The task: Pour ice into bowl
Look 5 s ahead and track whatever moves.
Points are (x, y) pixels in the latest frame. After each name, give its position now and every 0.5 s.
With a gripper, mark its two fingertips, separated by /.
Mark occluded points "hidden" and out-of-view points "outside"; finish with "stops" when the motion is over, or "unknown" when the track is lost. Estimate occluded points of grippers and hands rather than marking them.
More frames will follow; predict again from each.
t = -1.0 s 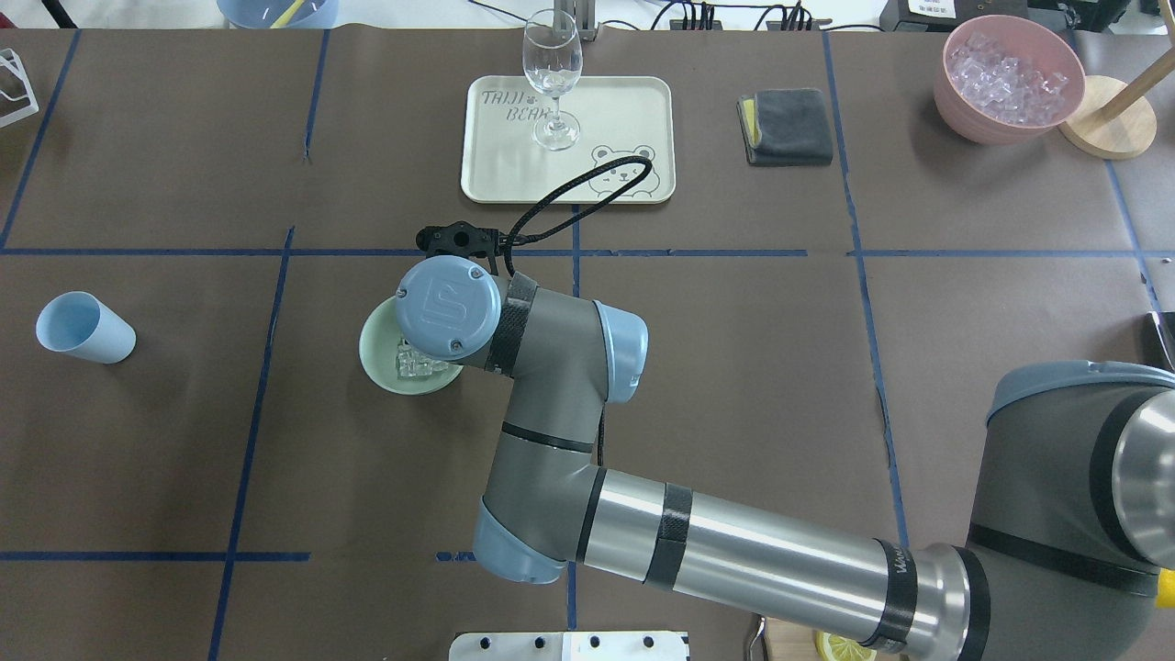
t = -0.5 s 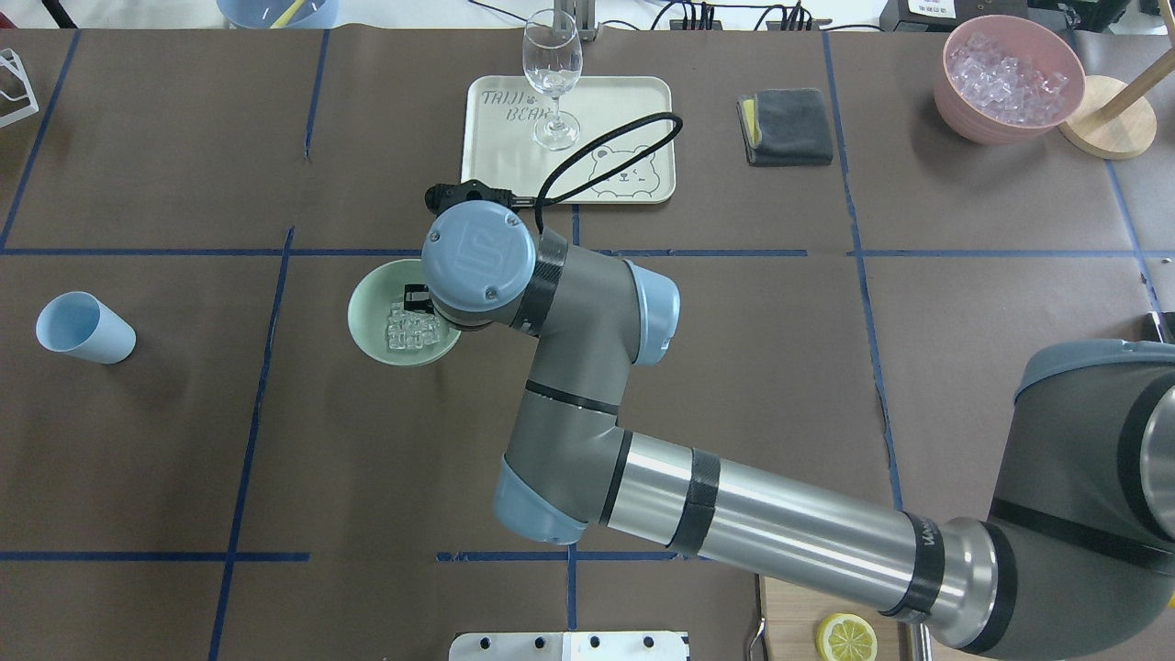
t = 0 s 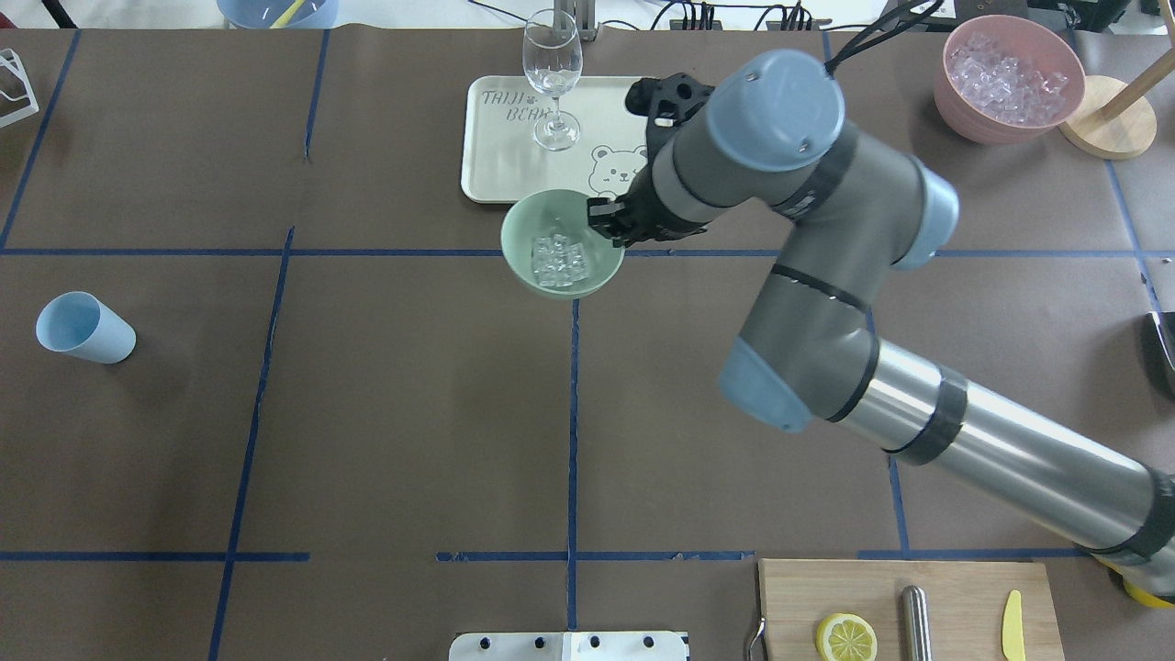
green bowl with ice: (562, 242) (756, 266) (936, 290) (962, 312) (987, 335) (997, 343) stops
robot's right gripper: (616, 240)/(619, 240) (828, 234)/(831, 234) (982, 287)/(984, 287) (1035, 329)/(1037, 329) (1029, 326)/(1043, 323) (1042, 279)/(1094, 271) outside outside outside outside outside

